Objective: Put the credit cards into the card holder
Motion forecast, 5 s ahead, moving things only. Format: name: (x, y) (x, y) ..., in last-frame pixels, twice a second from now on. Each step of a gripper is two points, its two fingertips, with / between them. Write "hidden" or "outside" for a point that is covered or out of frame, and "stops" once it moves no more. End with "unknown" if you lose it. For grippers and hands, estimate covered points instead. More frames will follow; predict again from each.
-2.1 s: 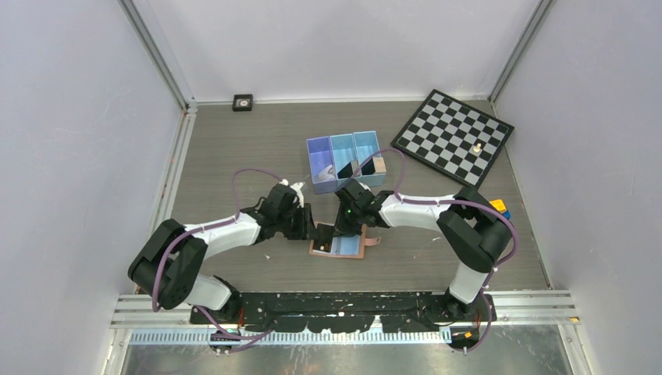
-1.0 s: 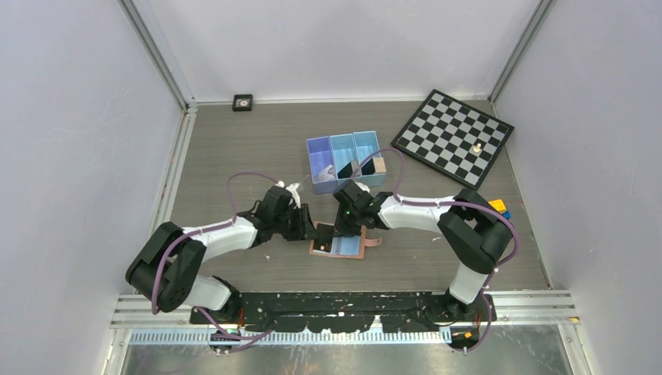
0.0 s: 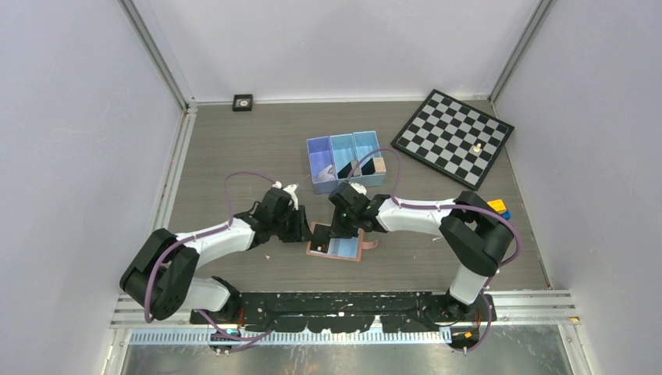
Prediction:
robot's left gripper: (306, 237)/(312, 237) (302, 240)/(310, 240) (308, 240)/(316, 240) (310, 240)/(317, 240) (310, 240)/(317, 240) (310, 240)/(313, 240) (307, 240)/(309, 240) (310, 239)/(310, 239) (311, 240)/(312, 240) (319, 239)/(319, 239) (328, 240)/(328, 240)
robot's right gripper: (329, 234)/(332, 235) (327, 233)/(331, 233) (327, 234)/(331, 234) (331, 235)/(334, 236) (326, 235)/(329, 235) (324, 234)/(327, 235) (341, 229)/(348, 230) (371, 242)/(383, 244) (371, 244)/(380, 245) (378, 231)/(378, 231) (378, 228)/(378, 228)

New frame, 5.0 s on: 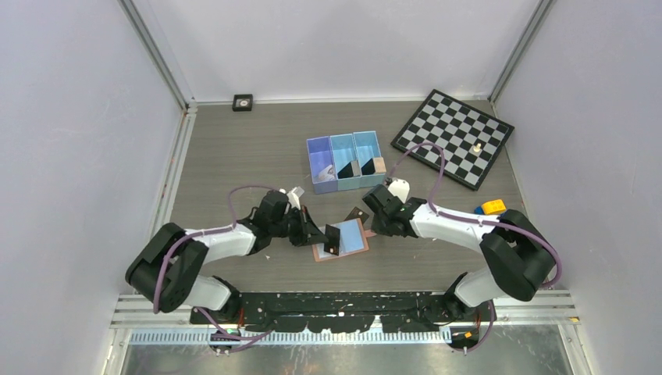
black credit card: (332, 240) (334, 241) (335, 240) (337, 237) (341, 238) (341, 238) (342, 238) (346, 237) (350, 236) (353, 235) (355, 234)
robot's left gripper: (327, 240)/(328, 239) (329, 240)/(329, 240) (328, 239)/(329, 239) (332, 238)/(332, 238) (335, 239)/(336, 239) (330, 239)/(335, 237) (325, 240)/(334, 238) (334, 239)/(342, 237) (341, 239)/(349, 237) (345, 236)/(355, 235) (344, 236)/(355, 236)

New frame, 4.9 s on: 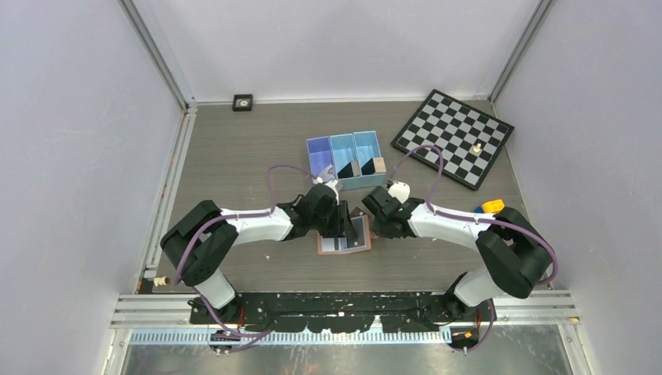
robot's left gripper: (347, 235)/(356, 234) (332, 230)/(351, 231) (309, 239)/(325, 239) (311, 243)/(322, 243) (313, 241)/(323, 241) (313, 242)/(323, 241) (315, 241)/(324, 241) (316, 241)/(325, 241) (317, 241)/(321, 241) stops
robot's right gripper: (379, 231)/(379, 231) (381, 223)/(391, 226) (365, 232)/(368, 233) (362, 238)/(365, 239) (367, 237)/(370, 238) (365, 239)/(366, 239) (368, 239)/(369, 239) (364, 239)/(365, 239) (363, 238)/(365, 239) (355, 238)/(359, 239) (351, 236)/(355, 238)

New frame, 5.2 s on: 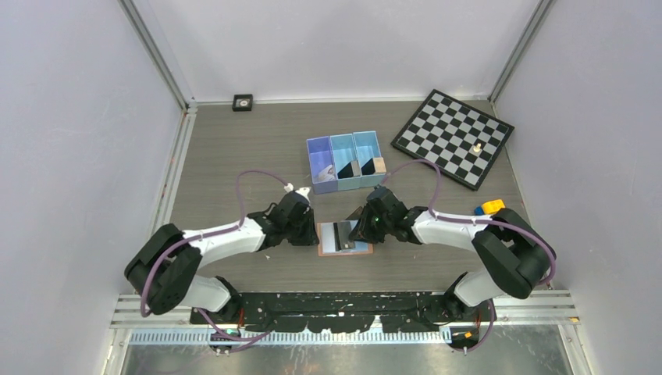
brown card holder with blue sleeves: (345, 238) (345, 238) (345, 238) (346, 239) (346, 240) (349, 238) (352, 235) (358, 238) (365, 241) stops
black credit card: (344, 235) (346, 235) (347, 235) (349, 236) (352, 237) (353, 235) (353, 232) (355, 236) (358, 239) stops
robot's left gripper: (315, 240)/(318, 240) (325, 233)/(332, 233) (337, 236)/(344, 235) (345, 235)/(346, 235) (347, 236)/(348, 236) (349, 234)/(350, 234) (349, 231)/(349, 231) (349, 237)/(350, 237) (354, 237)/(354, 237) stops
robot's right gripper: (351, 236)/(355, 238) (353, 237)/(357, 238) (354, 237)/(358, 239) (359, 238)/(367, 241) (361, 233)/(369, 237) (358, 231)/(366, 235) (358, 230)/(366, 235) (361, 231)/(370, 237) (378, 229)/(389, 235) (389, 231)/(402, 238) (400, 233)/(412, 239)

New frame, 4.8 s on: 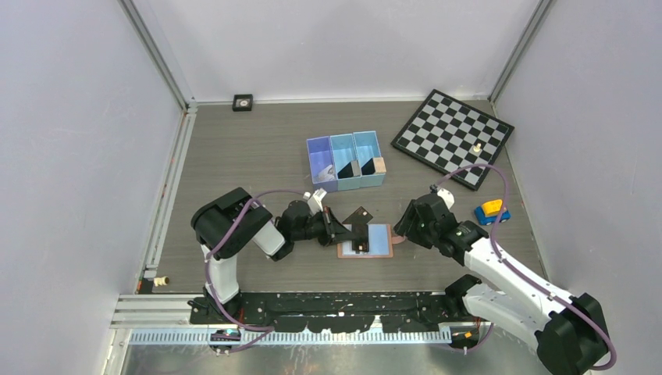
black credit card: (360, 238) (363, 238) (365, 239) (367, 239) (373, 239) (380, 239) stops
robot's left gripper: (356, 236)/(356, 236) (359, 237)/(359, 237) (362, 237)/(362, 237) (363, 239)/(363, 238) (369, 239)/(369, 239) (375, 239)/(376, 239) (370, 239)/(376, 238) (364, 241)/(374, 242) (370, 242)/(380, 243) (370, 241)/(383, 243) (340, 236)/(357, 239)
robot's right gripper: (396, 228)/(411, 235) (402, 235)/(408, 237) (404, 238)/(405, 239) (403, 238)/(405, 239) (403, 238)/(404, 239) (403, 238)/(404, 239) (404, 238)/(405, 239) (404, 238)/(405, 239) (403, 240)/(404, 241) (403, 240)/(408, 242) (394, 232)/(402, 236)

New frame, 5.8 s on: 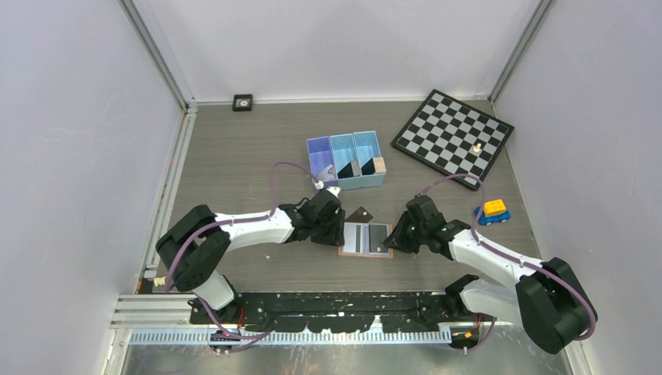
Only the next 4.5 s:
black credit card: (379, 239) (378, 239) (376, 238) (374, 237) (371, 235) (368, 235) (363, 235) (357, 236) stops
robot's left gripper: (332, 241)/(343, 242) (333, 240)/(343, 242) (335, 239)/(344, 241) (336, 240)/(343, 241) (338, 240)/(345, 241) (338, 240)/(345, 241) (331, 240)/(342, 242) (309, 235)/(329, 236) (285, 199)/(310, 200) (269, 193)/(294, 193)
robot's right gripper: (385, 243)/(389, 245) (390, 244)/(394, 247) (385, 243)/(388, 245) (382, 240)/(385, 241) (379, 238)/(381, 239) (372, 235)/(375, 237) (360, 238)/(364, 239) (355, 233)/(367, 236) (373, 195)/(395, 199) (376, 168)/(398, 170)

